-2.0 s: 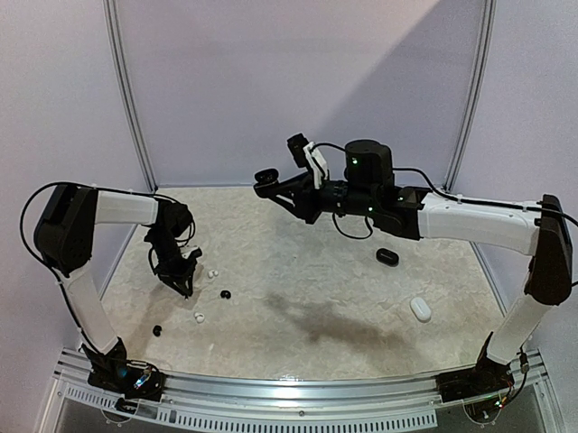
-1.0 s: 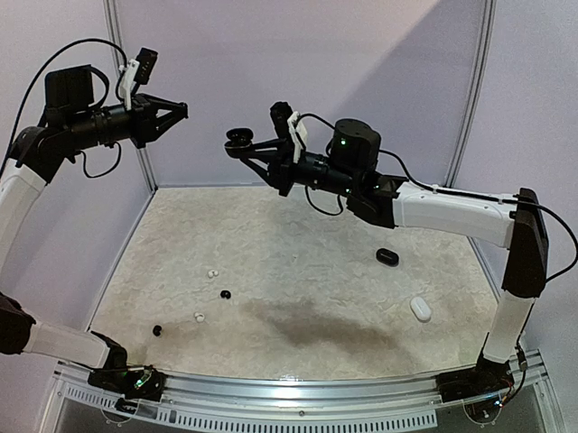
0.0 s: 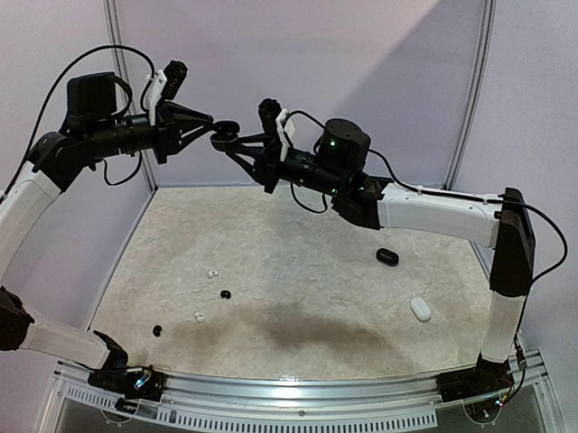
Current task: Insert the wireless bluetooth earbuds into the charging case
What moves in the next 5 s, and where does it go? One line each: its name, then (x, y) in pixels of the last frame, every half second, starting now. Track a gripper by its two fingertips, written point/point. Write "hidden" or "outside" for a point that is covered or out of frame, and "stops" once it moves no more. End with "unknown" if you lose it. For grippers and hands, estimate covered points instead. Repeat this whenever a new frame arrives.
square black charging case: (225, 136) (223, 137) (225, 134) (225, 133) (226, 133) (225, 133) (225, 133) (223, 138) (221, 145) (213, 150) (205, 151)
small black earbud: (211, 122) (217, 128) (220, 128) (221, 127) (223, 127) (222, 129) (222, 131) (221, 137) (219, 144) (211, 150) hidden
robot's left gripper: (208, 120)/(211, 125) (211, 123)/(214, 129) (211, 125)/(214, 130) (211, 122)/(215, 127) (213, 123)/(217, 127) (212, 123)/(217, 129) (212, 123)/(219, 131) (212, 122)/(220, 133) (186, 96)/(200, 108) (207, 121)/(220, 134) (209, 125)/(217, 140)
robot's right gripper: (227, 151)/(232, 144) (226, 151)/(231, 144) (225, 151)/(231, 144) (226, 145)/(231, 139) (225, 147)/(230, 141) (225, 147)/(230, 141) (225, 148)/(230, 142) (225, 147)/(230, 141) (230, 149)/(235, 143) (216, 168)/(219, 160) (214, 161)/(216, 154)

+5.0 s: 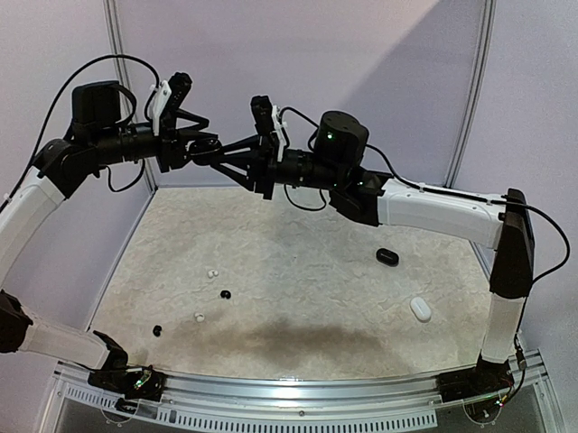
square black charging case: (205, 151) (245, 161) (310, 211) (321, 245) (313, 236) stops
oval black charging case: (387, 257) (387, 257) (387, 257) (387, 257) (387, 257) (387, 257) (387, 257) (387, 256) (385, 255) (320, 223) (257, 198)
robot's left gripper: (208, 124)/(217, 140) (177, 107)/(204, 130) (168, 157)/(199, 173) (164, 174)/(197, 188) (161, 174)/(195, 188) (162, 174)/(195, 188) (174, 182)/(204, 198) (192, 190)/(218, 211) (193, 188)/(219, 210) (192, 180)/(213, 199) (208, 176)/(219, 195)
robot's right gripper: (214, 161)/(216, 154) (256, 171)/(260, 168) (313, 214)/(318, 217) (324, 246)/(328, 250) (310, 227)/(321, 237) (321, 205)/(347, 213) (383, 260)/(398, 238) (388, 268)/(398, 252) (388, 262)/(393, 254) (327, 229)/(331, 215) (255, 211)/(259, 190)

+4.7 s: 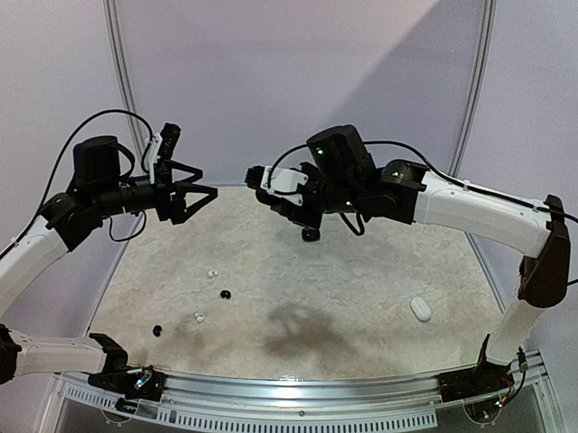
oval black charging case: (267, 198) (249, 199) (230, 200) (229, 198) (225, 201) (220, 208) (214, 217) (214, 222) (226, 188) (232, 158) (226, 143)
robot's left gripper: (202, 174)/(216, 193) (222, 187)/(230, 206) (230, 197)/(232, 202) (225, 198)/(227, 205) (221, 205)/(220, 216) (215, 202)/(218, 214) (206, 209)/(206, 222) (207, 216)/(206, 230) (205, 196)/(208, 234) (199, 143)/(203, 168) (220, 134)/(215, 156)
robot's right gripper: (276, 207)/(281, 188) (245, 211)/(248, 190) (240, 211)/(244, 190) (237, 230)/(246, 187) (255, 219)/(267, 181) (253, 205)/(271, 178) (236, 240)/(245, 199) (222, 234)/(224, 211) (219, 220)/(222, 207) (228, 169)/(231, 157) (224, 161)/(226, 149)

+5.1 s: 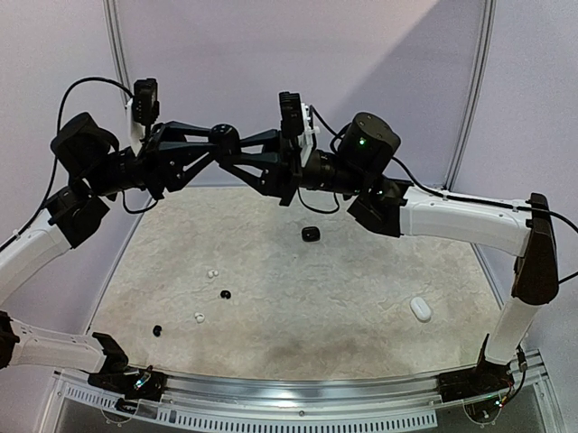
oval black charging case: (224, 141) (225, 171) (227, 201) (223, 206) (222, 203) (231, 160) (227, 135) (223, 135) (220, 134) (225, 170) (227, 201)
robot's left gripper: (222, 136)/(219, 148) (225, 153)/(224, 162) (224, 196)/(224, 207) (224, 200)/(225, 211) (224, 199)/(225, 212) (210, 177)/(214, 202) (211, 148)/(209, 167) (217, 144)/(215, 157) (215, 142)/(214, 148) (217, 172)/(218, 181) (217, 201)/(219, 212)
robot's right gripper: (223, 161)/(225, 149) (221, 193)/(228, 156) (244, 200)/(246, 172) (235, 213)/(237, 191) (232, 211)/(233, 200) (246, 166)/(249, 157) (239, 141)/(241, 133) (235, 142)/(237, 134) (231, 143)/(233, 135) (232, 188)/(242, 155) (229, 206)/(237, 164)

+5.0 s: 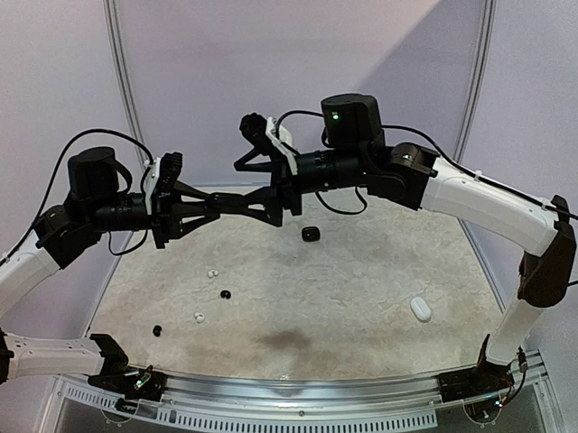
oval black charging case: (227, 203) (226, 206) (225, 210) (223, 214) (219, 213) (199, 206) (178, 201) (174, 199) stops
robot's left gripper: (217, 202)/(219, 212) (217, 203)/(218, 215) (216, 208)/(217, 220) (215, 215)/(215, 228) (210, 217)/(211, 226) (192, 214)/(196, 217) (168, 211)/(173, 211) stops
robot's right gripper: (229, 209)/(236, 167) (227, 216)/(235, 178) (226, 216)/(235, 181) (229, 207)/(240, 176) (229, 199)/(240, 168) (225, 168)/(241, 148) (223, 247)/(235, 239) (217, 290)/(225, 281) (220, 287)/(226, 281) (222, 288)/(227, 283) (224, 298)/(228, 292)

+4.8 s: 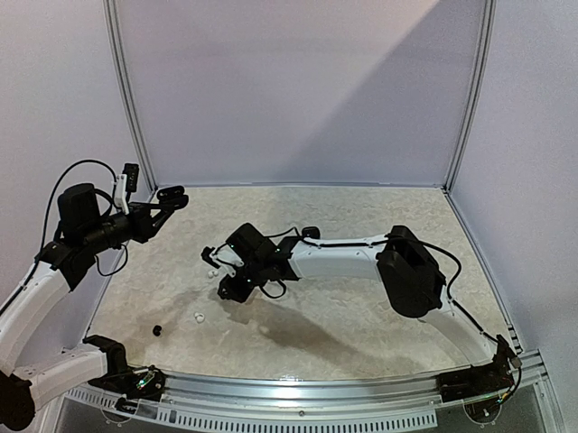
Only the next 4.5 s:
oval black charging case: (172, 198) (174, 199) (178, 201) (186, 205) (188, 206) (188, 206) (188, 206) (191, 209) (209, 225) (230, 243)
black clip earbud: (224, 295) (232, 298) (264, 301) (308, 303) (310, 304) (312, 305) (310, 301) (310, 303) (286, 261) (252, 221)
robot's left gripper: (167, 208)/(172, 208) (167, 208)/(172, 208) (170, 210)/(175, 211) (181, 215)/(185, 218) (181, 215)/(185, 218) (181, 214)/(185, 217) (181, 215)/(185, 218) (182, 215)/(185, 219) (202, 232)/(202, 240) (221, 244)/(219, 254)
robot's right gripper: (223, 293)/(228, 286) (225, 297)/(227, 293) (261, 304)/(264, 300) (308, 302)/(312, 299) (307, 303)/(315, 297) (312, 305)/(319, 299) (309, 299)/(313, 296) (313, 300)/(313, 300) (293, 241)/(293, 240) (255, 220)/(255, 219)

